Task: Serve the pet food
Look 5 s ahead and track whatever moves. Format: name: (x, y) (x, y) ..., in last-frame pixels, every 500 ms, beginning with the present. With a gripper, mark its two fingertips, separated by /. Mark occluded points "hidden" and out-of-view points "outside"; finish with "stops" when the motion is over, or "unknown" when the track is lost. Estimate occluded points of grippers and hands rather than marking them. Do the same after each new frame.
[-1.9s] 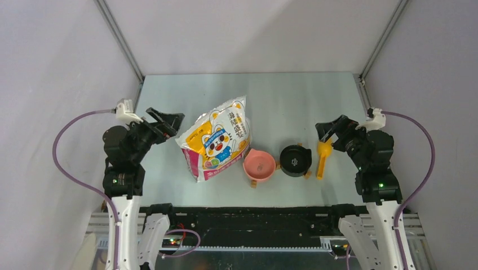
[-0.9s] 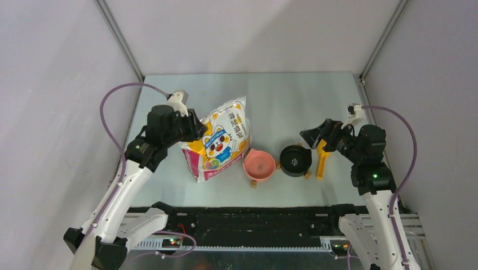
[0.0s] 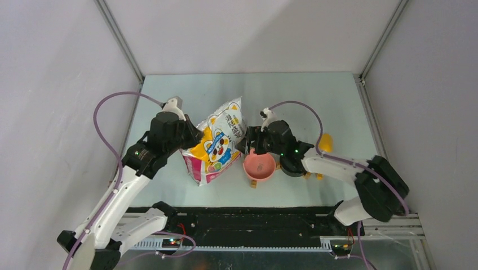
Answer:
robot's left gripper: (203, 134)/(203, 134) (208, 133)/(208, 133) (227, 130)/(227, 130) (182, 130)/(199, 120) (175, 140)/(194, 129) (179, 141)/(197, 130) (180, 140)/(198, 130) stops
robot's right gripper: (236, 147)/(250, 145) (220, 122)/(231, 122) (214, 116)/(225, 116) (226, 108)/(243, 104) (216, 133)/(230, 120) (210, 127)/(226, 114) (211, 126)/(226, 114) (210, 123)/(225, 111) (213, 121)/(227, 111) (211, 130)/(223, 119) (214, 133)/(222, 126)

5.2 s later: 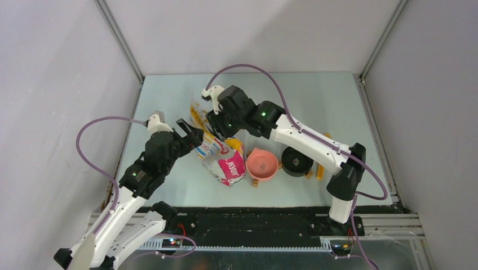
robot's left gripper: (183, 140)/(201, 130) (191, 134)/(207, 124) (200, 135)/(213, 127) (208, 131)/(214, 127) (206, 133)/(206, 133) (194, 138)/(194, 138) (187, 142)/(187, 142) (180, 138)/(199, 133) (157, 154)/(177, 142) (160, 160)/(179, 148) (163, 162)/(182, 150)
robot's right gripper: (215, 135)/(222, 129) (216, 134)/(217, 134) (216, 134)/(216, 134) (216, 135)/(216, 135) (227, 125)/(227, 125) (237, 117)/(237, 117) (243, 114)/(243, 114) (238, 111)/(255, 103) (319, 124)/(338, 136) (323, 152)/(338, 165) (316, 157)/(326, 164)

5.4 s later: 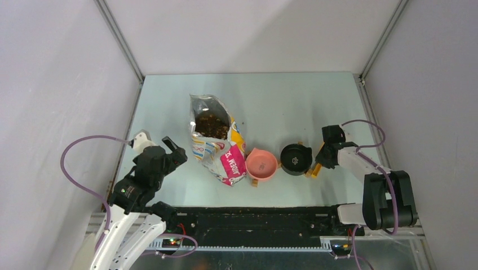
yellow scoop: (323, 155) (330, 137) (280, 134) (261, 146) (251, 151) (242, 139) (229, 124) (226, 118) (230, 121) stops
robot's left gripper: (163, 162)/(182, 150) (165, 161)/(184, 150) (190, 136)/(204, 137) (236, 130)/(242, 142) (244, 129)/(245, 137) (242, 133)/(242, 133) (218, 112)/(218, 112) (216, 117)/(216, 117) (221, 120)/(221, 120) stops
robot's right gripper: (320, 162)/(322, 164) (323, 146)/(326, 148) (280, 148)/(280, 148) (263, 165)/(261, 165) (258, 168)/(256, 168) (259, 163)/(254, 160) (278, 143)/(281, 132) (261, 133)/(267, 126) (250, 131)/(256, 125) (248, 129)/(252, 125) (249, 126)/(252, 124)

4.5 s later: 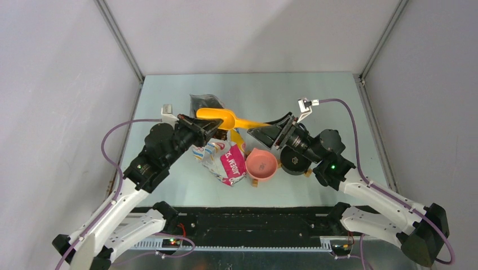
yellow scoop: (230, 120) (232, 119) (232, 121) (238, 113) (232, 107) (224, 113) (226, 117) hidden hidden (223, 127) (225, 124)
robot's left gripper: (221, 120)/(221, 120) (224, 120)/(224, 120) (223, 125)/(226, 114) (199, 127)/(211, 116) (177, 126)/(195, 114) (189, 118)/(199, 112) (189, 118)/(189, 118) (194, 120)/(194, 120) (197, 120)/(197, 120) (196, 124)/(196, 124) (190, 126)/(190, 126)
robot's right gripper: (248, 129)/(252, 125) (249, 126)/(252, 124) (250, 127)/(251, 125) (258, 120)/(259, 119) (244, 112)/(249, 113) (225, 114)/(231, 114) (231, 117)/(237, 116) (233, 118)/(238, 117) (231, 123)/(236, 123) (232, 125)/(237, 126) (236, 122)/(240, 124)

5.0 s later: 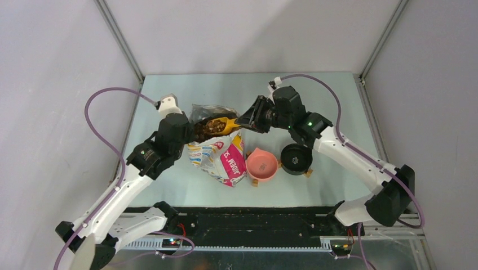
yellow scoop: (225, 125) (231, 122) (232, 122) (230, 120) (227, 118) (227, 120) (227, 122) (244, 122) (265, 123) (280, 142) (282, 159)
portion of brown kibble: (216, 125) (221, 121) (222, 120) (220, 118) (217, 115) (217, 117) (219, 119) (235, 119) (257, 119) (273, 139) (275, 157)
robot's right gripper: (236, 122)/(240, 124) (246, 120)/(249, 123) (249, 122)/(251, 125) (250, 126)/(251, 128) (248, 122)/(248, 125) (246, 126)/(246, 128) (247, 127)/(247, 130) (261, 126)/(260, 128) (284, 131)/(284, 133) (296, 148)/(298, 151) (293, 162)/(295, 165)

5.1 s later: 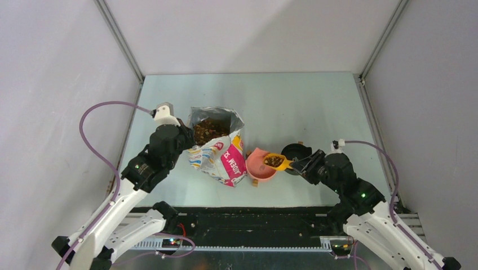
yellow scoop: (282, 163) (282, 165) (280, 162) (281, 160) (285, 159) (283, 163) (286, 147) (264, 118) (236, 120) (230, 124) (226, 125)
portion of brown kibble: (274, 161) (273, 163) (269, 162) (263, 164) (259, 166) stops
robot's right gripper: (291, 164)/(294, 167) (290, 165)/(294, 167) (288, 162)/(292, 163) (282, 161)/(287, 162) (293, 158)/(298, 159) (289, 162)/(294, 161) (299, 150)/(304, 151) (273, 119)/(276, 120) (241, 117)/(246, 116) (236, 121)/(241, 119) (227, 134)/(232, 133)

